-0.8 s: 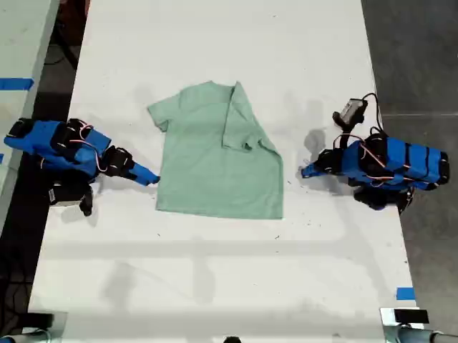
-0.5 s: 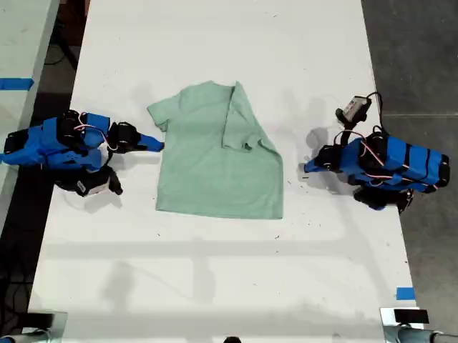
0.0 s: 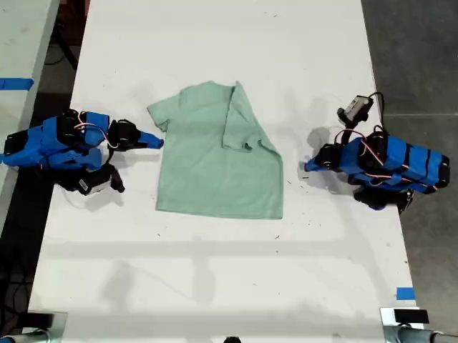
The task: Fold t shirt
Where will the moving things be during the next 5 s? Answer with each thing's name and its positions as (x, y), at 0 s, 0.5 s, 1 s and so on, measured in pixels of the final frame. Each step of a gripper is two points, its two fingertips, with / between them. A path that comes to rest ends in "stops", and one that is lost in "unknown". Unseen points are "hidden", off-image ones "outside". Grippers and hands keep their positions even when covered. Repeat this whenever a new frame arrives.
robot's left gripper: (162, 147)/(162, 147) (161, 147)/(162, 146) (152, 100)/(163, 99) (158, 110)/(164, 110) (198, 111)/(198, 111) (204, 121)/(211, 121) (165, 131)/(165, 131) (161, 152)/(161, 152) stops

